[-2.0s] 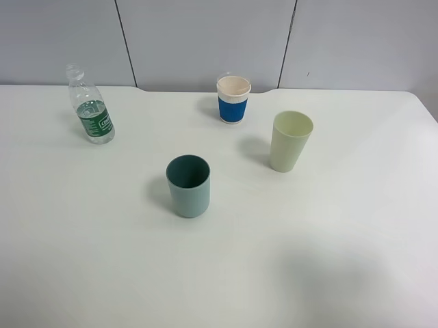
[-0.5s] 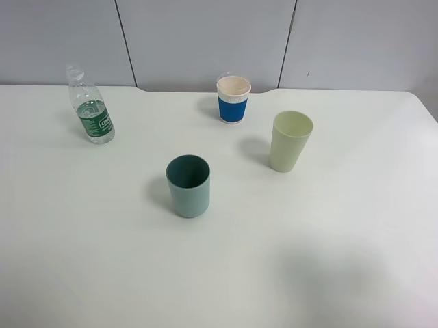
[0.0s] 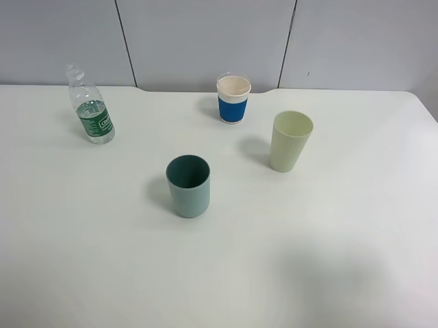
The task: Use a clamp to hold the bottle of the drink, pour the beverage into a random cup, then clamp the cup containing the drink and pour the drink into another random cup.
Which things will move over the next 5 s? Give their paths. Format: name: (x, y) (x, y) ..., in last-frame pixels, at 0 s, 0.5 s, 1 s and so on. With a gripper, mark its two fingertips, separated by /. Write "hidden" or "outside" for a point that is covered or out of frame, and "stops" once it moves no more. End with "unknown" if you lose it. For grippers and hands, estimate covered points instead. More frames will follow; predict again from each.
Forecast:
left gripper: outside outside outside outside outside (11, 158)/(3, 147) (42, 157)/(19, 135) (66, 148)/(45, 129) (88, 137)/(66, 123) (106, 129)/(78, 117) (119, 122)/(84, 112)

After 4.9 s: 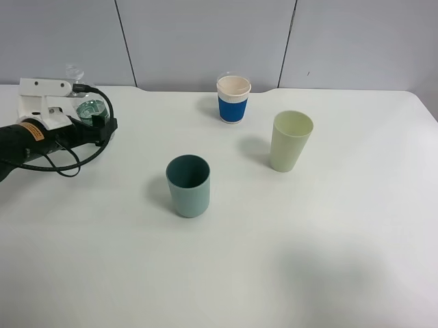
clear bottle with green label: (91, 108) (91, 108) (93, 107) (91, 107) (68, 102) (36, 94) (50, 93) (79, 115) (92, 125) (115, 145) (125, 151)
left gripper: (117, 124)/(83, 113) (126, 117)/(87, 109) (120, 115)/(90, 109) (113, 114)/(88, 110) (90, 112)/(63, 107) (61, 104)/(31, 98) (76, 110)/(44, 96) (96, 139)/(70, 113) (108, 147)/(85, 116) (127, 167)/(108, 121) (130, 174)/(119, 130)

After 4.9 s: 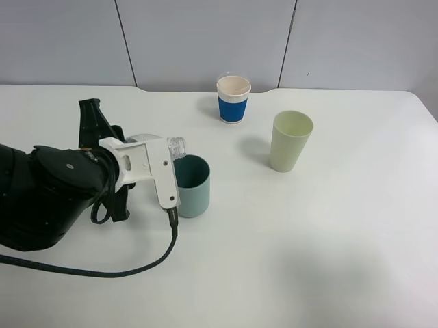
clear bottle with green label: (125, 152) (125, 142) (125, 133) (125, 126) (124, 122) (117, 114) (117, 111) (118, 108) (121, 105) (125, 102) (130, 98)
left gripper: (131, 176)/(119, 132) (123, 161)/(120, 121) (118, 149)/(121, 113) (117, 141)/(124, 107) (114, 136)/(124, 103) (107, 128)/(119, 97) (107, 123)/(120, 94) (109, 120)/(124, 92) (112, 116)/(129, 89) (116, 111)/(135, 87) (120, 107)/(141, 84)

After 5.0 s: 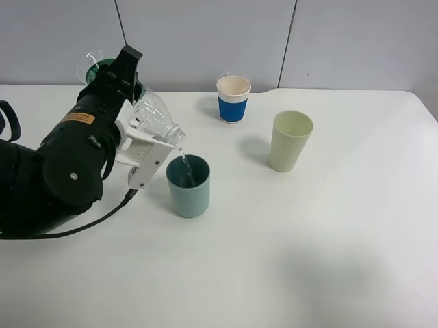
clear bottle with green label: (130, 98) (142, 92) (147, 89) (131, 85) (94, 51) (62, 34) (67, 68) (81, 89) (89, 102) (96, 115) (100, 115)
left gripper: (121, 107)/(142, 84) (130, 101)/(153, 79) (133, 98)/(158, 77) (127, 99)/(123, 65) (113, 66)/(89, 48) (90, 48)/(58, 41) (92, 80)/(63, 74) (104, 98)/(77, 93) (111, 111)/(85, 106) (117, 123)/(91, 118) (129, 124)/(88, 115)

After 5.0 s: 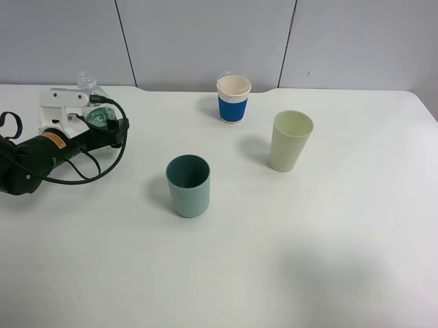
left gripper: (129, 124)/(88, 115) (110, 137)/(60, 132) (70, 108)/(8, 107) (6, 56)/(0, 54) outside outside outside outside outside outside outside

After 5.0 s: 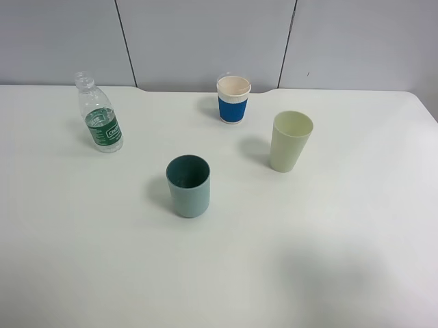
right gripper: outside outside outside outside outside outside (284, 140)/(337, 107) (246, 183)/(291, 140) (232, 219)/(271, 170) (216, 228)/(251, 180) (204, 231)/(235, 185)

